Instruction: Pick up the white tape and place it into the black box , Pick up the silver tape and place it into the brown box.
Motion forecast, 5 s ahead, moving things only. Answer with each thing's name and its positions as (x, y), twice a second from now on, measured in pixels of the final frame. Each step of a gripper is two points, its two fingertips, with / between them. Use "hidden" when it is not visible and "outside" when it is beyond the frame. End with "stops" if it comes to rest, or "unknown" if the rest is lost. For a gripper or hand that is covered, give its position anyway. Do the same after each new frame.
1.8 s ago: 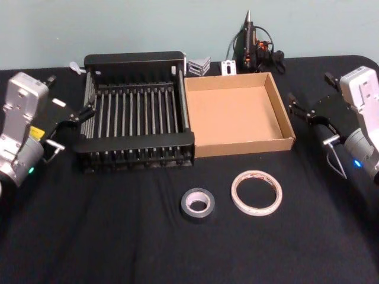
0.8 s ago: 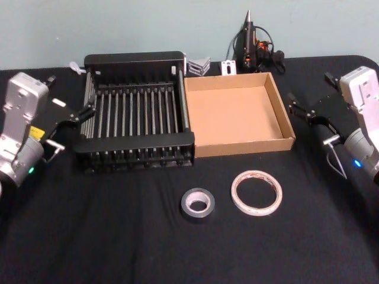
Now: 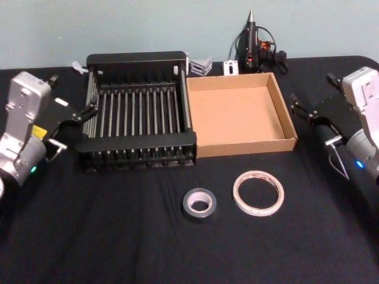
right gripper: (293, 96)/(329, 75) (294, 96)/(331, 76) (293, 105)/(330, 86) (288, 133)/(325, 112) (280, 173)/(314, 152) (270, 195)/(300, 174) (262, 194)/(291, 172) (257, 192)/(285, 169) (255, 193)/(283, 170) (255, 194)/(282, 172) (257, 193)/(281, 174)

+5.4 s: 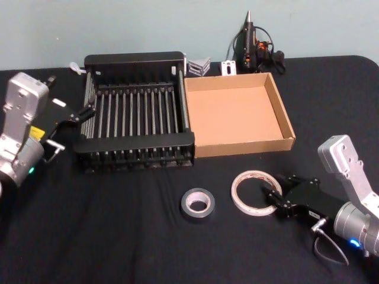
white tape roll: (256, 193) (261, 185) (265, 176) (267, 152) (249, 110) (204, 80) (168, 78) (144, 90) (143, 98) (149, 113) (149, 115)
right gripper: (264, 189)/(277, 178) (269, 175)/(278, 168) (275, 162)/(280, 157) (277, 135)/(281, 133) (260, 93)/(263, 90) (213, 63)/(216, 60) (175, 61)/(179, 58) (153, 72)/(157, 69) (149, 76)/(154, 71) (143, 79)/(159, 66) (140, 81)/(167, 60)

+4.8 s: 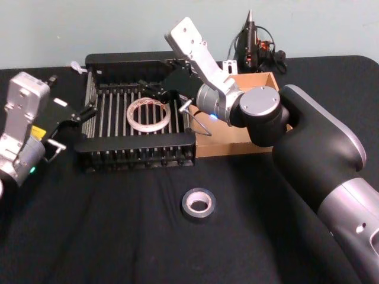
right gripper: (139, 82)/(163, 62) (142, 80)/(172, 56) (187, 87)/(216, 63) (221, 103)/(250, 78) (219, 151)/(246, 122) (207, 181)/(232, 149) (196, 191)/(219, 159) (193, 191)/(215, 160) (196, 191)/(218, 160) (197, 190)/(219, 157) (196, 198)/(220, 163)

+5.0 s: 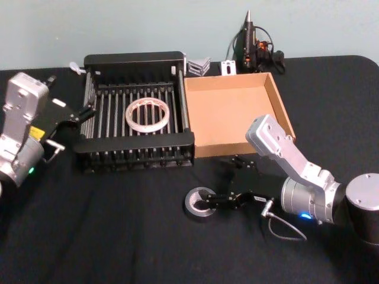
silver tape roll: (201, 204) (201, 204) (201, 204) (201, 204) (204, 201) (207, 195) (209, 188) (224, 139) (234, 91) (231, 85) (227, 92)
right gripper: (196, 198)/(220, 163) (196, 199)/(218, 165) (196, 200)/(216, 167) (197, 198)/(215, 169) (201, 190)/(211, 176) (206, 182)/(210, 177) (210, 175)/(214, 170) (228, 126)/(233, 120) (239, 79)/(245, 74) (235, 75)/(241, 70) (230, 83)/(236, 79)

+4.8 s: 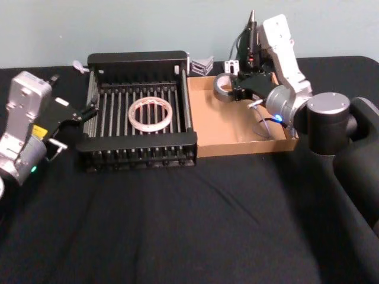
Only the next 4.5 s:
silver tape roll: (227, 88) (226, 99) (226, 104) stops
right gripper: (231, 78)/(236, 74) (229, 89)/(235, 86) (228, 89)/(237, 85) (221, 92)/(243, 82) (216, 93)/(248, 78) (220, 83)/(253, 68) (232, 73)/(267, 56) (241, 92)/(277, 76) (241, 100)/(277, 83) (241, 100)/(277, 83)

